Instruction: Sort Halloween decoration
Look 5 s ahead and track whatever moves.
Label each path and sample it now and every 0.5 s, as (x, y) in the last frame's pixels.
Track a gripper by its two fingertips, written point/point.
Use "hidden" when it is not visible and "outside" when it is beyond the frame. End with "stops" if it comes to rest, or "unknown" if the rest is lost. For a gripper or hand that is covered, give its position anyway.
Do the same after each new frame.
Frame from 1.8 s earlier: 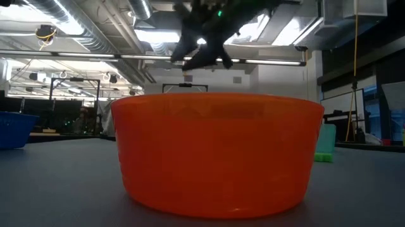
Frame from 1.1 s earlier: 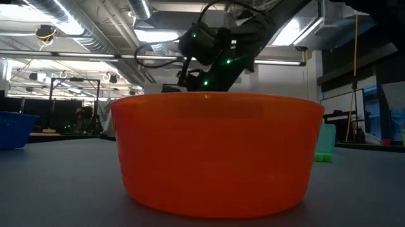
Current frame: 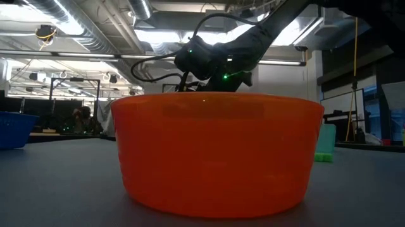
robot's left gripper: outside outside outside (56, 22)/outside (81, 19)/outside (82, 20)/outside (84, 21)/outside (165, 34)/(169, 18) (191, 78)/(198, 71) (188, 130)/(195, 126) (187, 141)/(194, 141)
robot's right gripper: (178, 146)/(184, 146) (178, 147)/(181, 147) (167, 112)/(169, 114) (229, 24)/(228, 31) outside outside outside outside outside outside outside/(395, 79)

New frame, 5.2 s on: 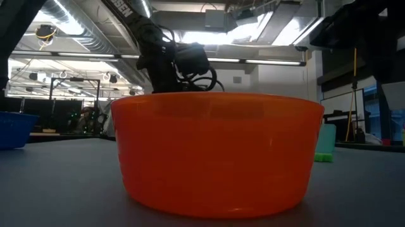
robot's left gripper: (186, 148)/(193, 148) (184, 151)/(190, 152) (184, 152)/(189, 152) (185, 152)/(187, 152) (186, 152)/(186, 152) (198, 141)/(198, 141) (206, 115)/(206, 114) (191, 85)/(191, 84) (205, 44)/(202, 34) (218, 58)/(214, 41) outside
robot's right gripper: outside/(395, 79) outside/(395, 79) outside/(395, 79) outside/(395, 79) outside/(395, 79) outside/(404, 78) outside outside outside/(400, 11) outside/(399, 8) outside/(399, 7)

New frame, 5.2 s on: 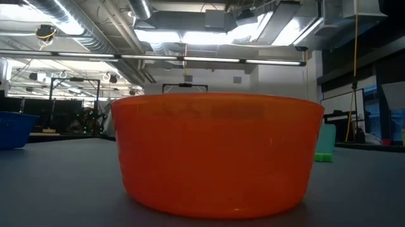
robot's left gripper: outside outside outside (109, 22)/(109, 22) (95, 35)/(95, 35) (89, 51)/(89, 51) (86, 57)/(86, 57) (81, 53)/(81, 53) stops

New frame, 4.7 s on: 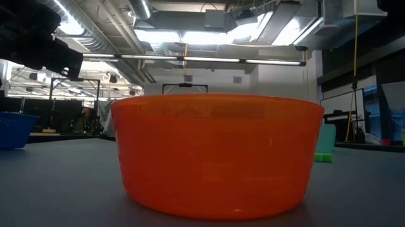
robot's right gripper: outside/(397, 3) outside/(397, 3) outside/(397, 3) outside outside/(348, 15) (332, 91)/(321, 94) (320, 144)/(313, 143) (314, 153)/(308, 152) (312, 155)/(306, 152) (312, 155)/(307, 152) (317, 170)/(311, 166)

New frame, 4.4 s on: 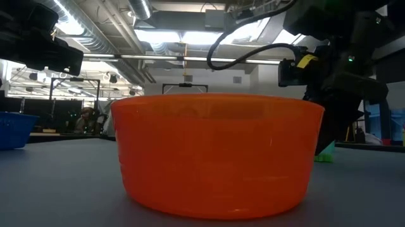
green toy block: (323, 157) (323, 157) (323, 157) (323, 157) (319, 151) (307, 105) (296, 48) hidden hidden hidden hidden
robot's right gripper: (312, 155)/(307, 152) (317, 170)/(311, 166) (317, 171)/(311, 167) (313, 168)/(311, 167) (308, 160)/(307, 160) (288, 119)/(286, 121) outside/(343, 10) outside outside outside outside

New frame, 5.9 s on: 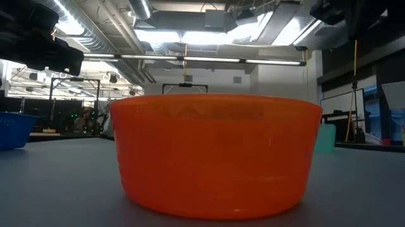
robot's right gripper: (357, 37)/(357, 37) (359, 66)/(359, 66) (351, 21)/(351, 21) outside (325, 5)/(325, 5) (332, 28)/(332, 28) (330, 39)/(330, 39) (325, 56)/(325, 56) stops

